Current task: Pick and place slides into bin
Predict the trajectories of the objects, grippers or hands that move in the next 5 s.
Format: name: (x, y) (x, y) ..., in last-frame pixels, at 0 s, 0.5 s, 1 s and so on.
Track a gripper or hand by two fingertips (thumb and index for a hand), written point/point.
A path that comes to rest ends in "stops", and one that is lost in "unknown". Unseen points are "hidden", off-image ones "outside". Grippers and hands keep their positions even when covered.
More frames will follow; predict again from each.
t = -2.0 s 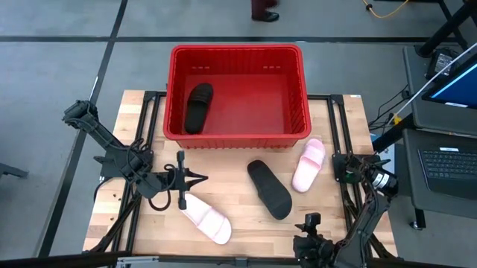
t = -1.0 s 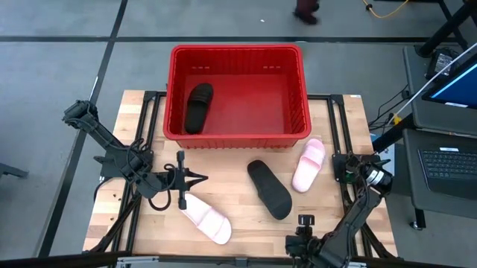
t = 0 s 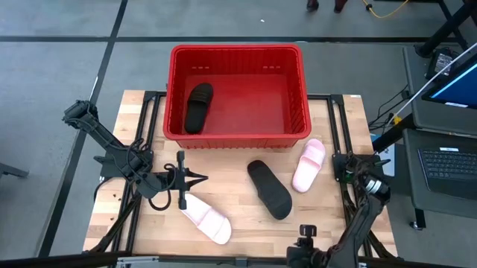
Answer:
robot's right gripper: (295, 252)/(296, 245) (289, 253)/(289, 246) (282, 246)/(282, 240) (284, 237)/(285, 228) (285, 235)/(288, 222) (282, 230)/(284, 219) (284, 231)/(285, 220) (291, 238)/(291, 227) (290, 247)/(292, 235) (293, 257)/(295, 244) (289, 241)/(292, 231)

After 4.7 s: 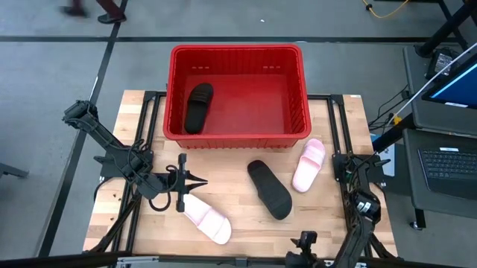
black slide sandal: (270, 189) (270, 189) (270, 189) (270, 189) (270, 189) (270, 189) (270, 189) (270, 189) (269, 188) (268, 186) (259, 197)
robot's right gripper: (290, 251)/(293, 239) (287, 237)/(290, 226) (286, 231)/(288, 221) (283, 227)/(283, 218) (282, 228)/(282, 220) (281, 229)/(281, 220) (279, 225)/(279, 217) (283, 219)/(283, 211) (281, 212)/(281, 204) (279, 209)/(280, 207) (271, 219)/(271, 216)

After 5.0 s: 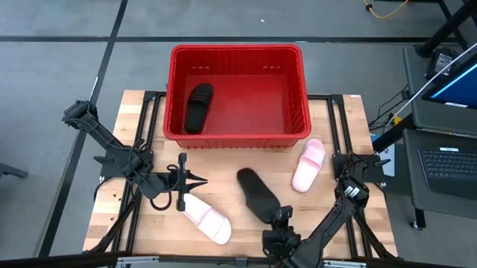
black slide sandal: (259, 197) (254, 185) (249, 174) (244, 163) (245, 157) (247, 152) (243, 158) (240, 158) (238, 160) (236, 162) (234, 165)
robot's left gripper: (208, 181)/(208, 182) (208, 180)/(208, 181) (204, 176)/(204, 177) (209, 174)/(209, 174) (223, 183)/(223, 184) (239, 179)/(239, 180) (242, 174)/(240, 174) (242, 170)/(241, 169) (241, 171)/(239, 170) (240, 175)/(237, 172) (237, 182)/(235, 179)
robot's right gripper: (271, 219)/(271, 216) (257, 216)/(257, 213) (259, 186)/(260, 183) (266, 160)/(267, 156) (270, 149)/(271, 146) (270, 147)/(271, 144) (268, 152)/(269, 148) (265, 155)/(267, 151) (266, 156)/(268, 153) stops

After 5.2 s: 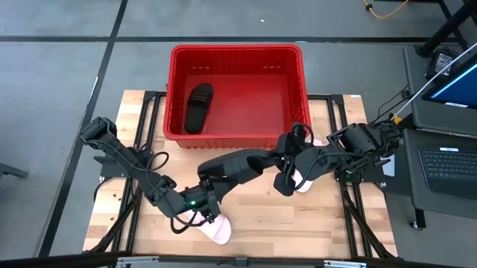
black slide sandal: (233, 167) (232, 168) (233, 165) (240, 166) (236, 154) (234, 114) (234, 82) (237, 76) (235, 80) (232, 84) (231, 94)
human hand: outside outside outside outside outside outside outside outside outside (180, 260)/(179, 250) (186, 257)/(192, 244)
robot's left gripper: (237, 182)/(235, 179) (239, 181)/(237, 178) (237, 174)/(237, 173) (236, 168)/(236, 168) (232, 159)/(232, 159) (230, 115)/(230, 115) (231, 74)/(231, 74) (229, 62)/(230, 62) (229, 65)/(229, 65) (228, 69)/(228, 70) (229, 81)/(229, 81)
robot's right gripper: (264, 160)/(265, 156) (263, 162)/(264, 159) (262, 162)/(264, 158) (266, 162)/(269, 152) (271, 156)/(274, 146) (280, 135)/(280, 135) (277, 113)/(277, 112) (264, 124)/(264, 124) (249, 119)/(249, 119) (245, 111)/(245, 111) (245, 111)/(245, 111)

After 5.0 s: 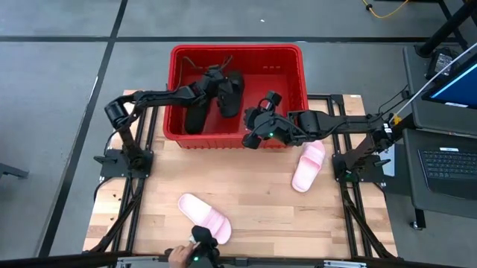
black slide sandal: (231, 94) (224, 100) (223, 101) (221, 102) stops
human hand: (186, 257)/(192, 244) (183, 257)/(188, 245) (182, 258)/(186, 246) (180, 259)/(185, 247) (180, 260)/(184, 249) (179, 261)/(183, 251) (178, 261)/(183, 251) (178, 260)/(183, 248) (178, 260)/(184, 246) stops
robot's left gripper: (229, 81)/(229, 81) (224, 88)/(224, 88) (222, 89)/(222, 90) (220, 92)/(220, 92) (219, 94)/(219, 94) (219, 96)/(219, 97) (219, 95)/(219, 95) (219, 94)/(219, 94) (220, 95)/(220, 97) (221, 94)/(222, 100) (217, 95)/(218, 102)

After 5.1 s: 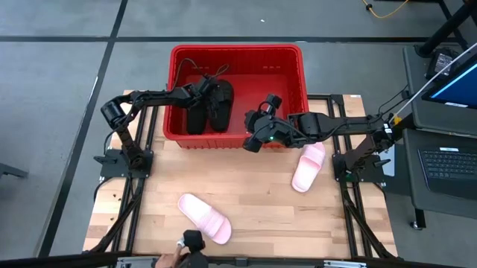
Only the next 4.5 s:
human hand: (174, 262)/(180, 246) (167, 266)/(171, 254) outside outside outside outside outside outside outside outside
robot's left gripper: (217, 95)/(218, 102) (215, 88)/(217, 95) (212, 92)/(213, 99) (204, 117)/(204, 119) (202, 141)/(202, 141) (194, 167)/(194, 167) (202, 191)/(202, 191) (202, 205)/(202, 206) (202, 208)/(199, 210) (210, 210)/(206, 211)
robot's right gripper: (246, 115)/(246, 114) (247, 115)/(247, 115) (248, 115)/(248, 114) (247, 114)/(248, 114) (245, 122)/(245, 122) (245, 128)/(245, 127) (253, 142)/(253, 141) (252, 145)/(252, 145) stops

